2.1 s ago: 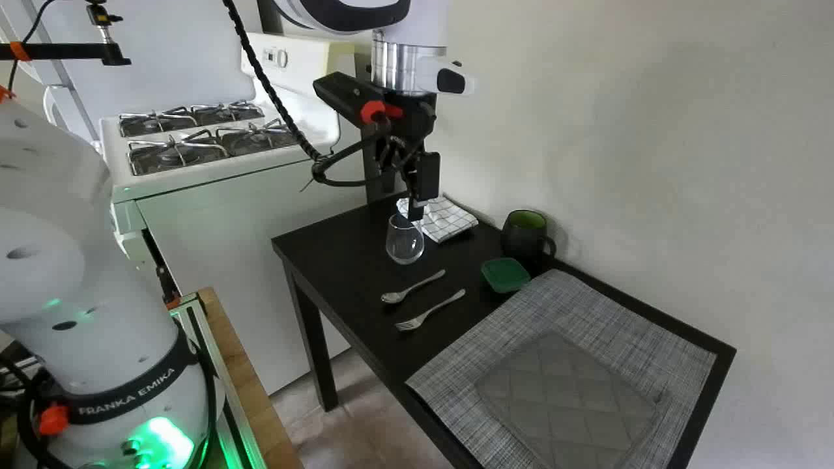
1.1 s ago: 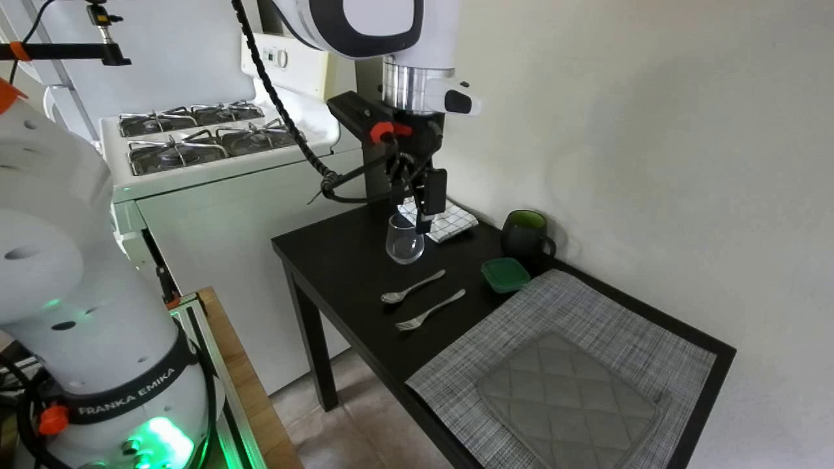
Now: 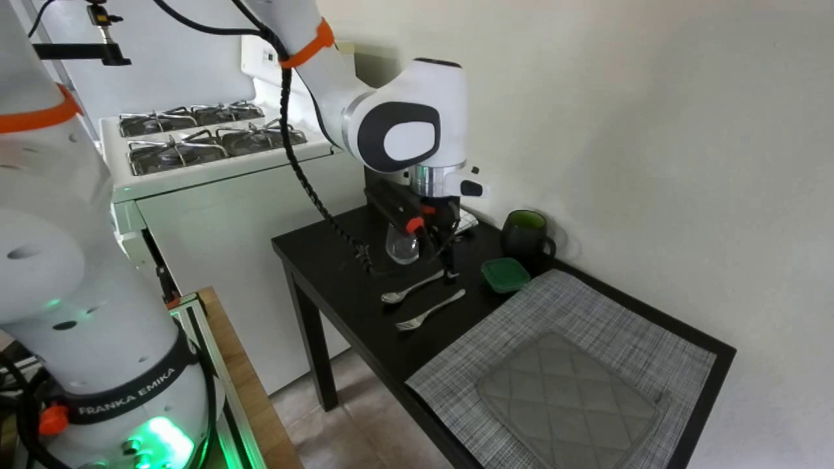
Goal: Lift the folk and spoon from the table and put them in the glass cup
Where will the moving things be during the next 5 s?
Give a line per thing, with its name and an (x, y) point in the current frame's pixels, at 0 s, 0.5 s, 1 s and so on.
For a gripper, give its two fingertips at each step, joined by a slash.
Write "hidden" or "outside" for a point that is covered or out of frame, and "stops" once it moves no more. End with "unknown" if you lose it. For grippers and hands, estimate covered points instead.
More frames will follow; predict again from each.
silver fork: (429, 311) (429, 311) (429, 311) (429, 311) (429, 311) (429, 313) (429, 313) (431, 297) (433, 259) (428, 221) (417, 203)
gripper: (449, 283)/(425, 258) (454, 296)/(430, 273) (456, 295)/(431, 271) (454, 293)/(430, 270) (461, 299)/(438, 279) (459, 306)/(450, 298) (457, 304)/(453, 300) (458, 286)/(454, 283) (459, 250)/(455, 247) (448, 203)/(444, 200) (440, 185)/(436, 182)

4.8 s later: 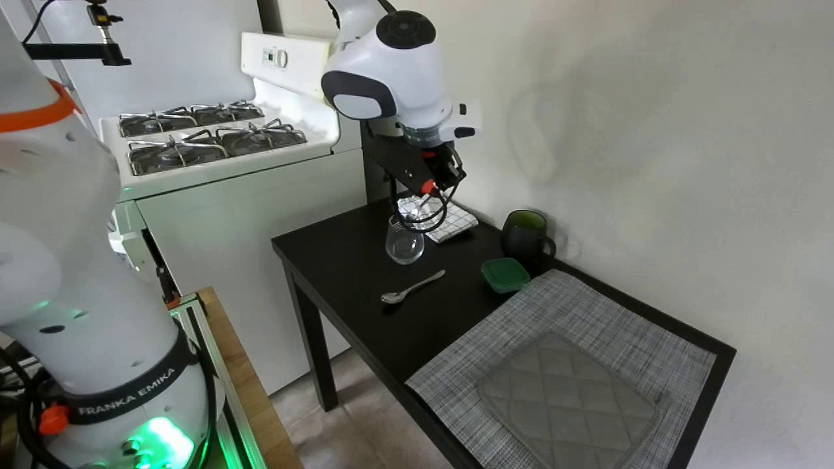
silver fork: (422, 205) (411, 202) (412, 201) (412, 212) (411, 219) (411, 226) (410, 230) (410, 231) (410, 231) (410, 231) hidden
gripper: (445, 188)/(441, 185) (435, 181)/(431, 178) (434, 169)/(430, 166) (431, 173)/(427, 170) (430, 179)/(426, 176) (433, 188)/(428, 185) (434, 194)/(426, 190) (442, 198)/(416, 184) (449, 193)/(417, 176) (453, 226)/(421, 207) (437, 279)/(407, 256)

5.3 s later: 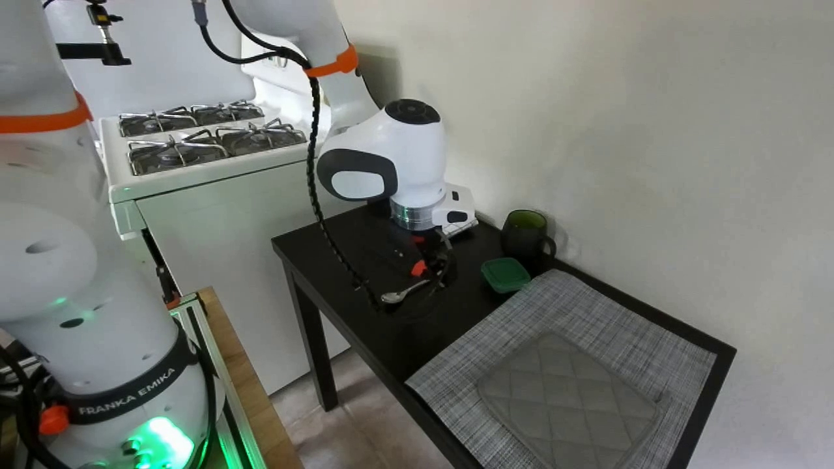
silver spoon: (412, 288) (412, 288) (412, 288) (412, 288) (412, 288) (412, 288) (413, 288) (414, 288) (420, 267) (418, 222) (409, 199)
gripper: (439, 288)/(408, 266) (444, 275)/(412, 255) (442, 276)/(409, 259) (438, 278)/(407, 262) (437, 284)/(412, 268) (437, 288)/(416, 274) (434, 287)/(421, 278) (430, 283)/(427, 281) (438, 262)/(435, 260) (437, 214)/(434, 211) (431, 179)/(428, 177)

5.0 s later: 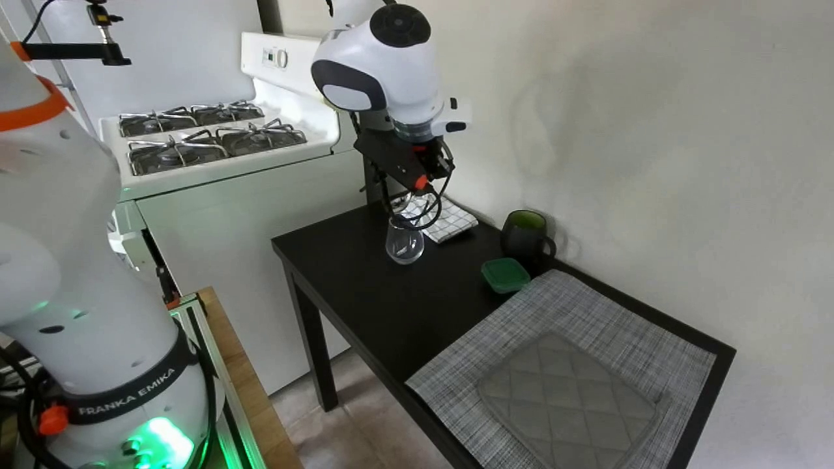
silver spoon: (409, 199) (397, 199) (394, 201) (399, 201) (405, 204) (407, 211) (409, 218) (409, 223) (408, 226) stops
gripper: (431, 179)/(428, 177) (418, 179)/(414, 177) (410, 176)/(406, 174) (413, 173)/(410, 171) (419, 174)/(415, 173) (422, 179)/(419, 177) (424, 185)/(420, 184) (423, 190)/(420, 189) (421, 193)/(418, 192) (419, 196)/(415, 195) (419, 201)/(411, 198)

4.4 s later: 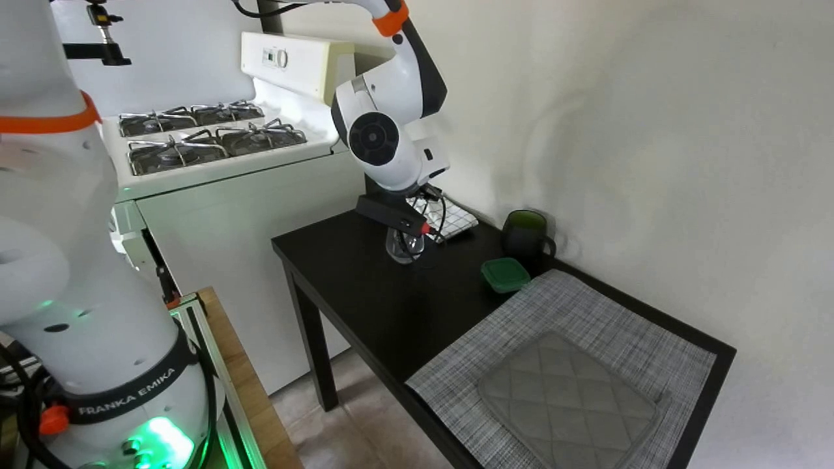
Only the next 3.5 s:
gripper: (420, 196)/(416, 194) (418, 200)/(413, 198) (426, 203)/(403, 194) (431, 189)/(396, 177) (434, 182)/(399, 170) (428, 211)/(395, 194) (423, 203)/(391, 182) (420, 183)/(388, 161)

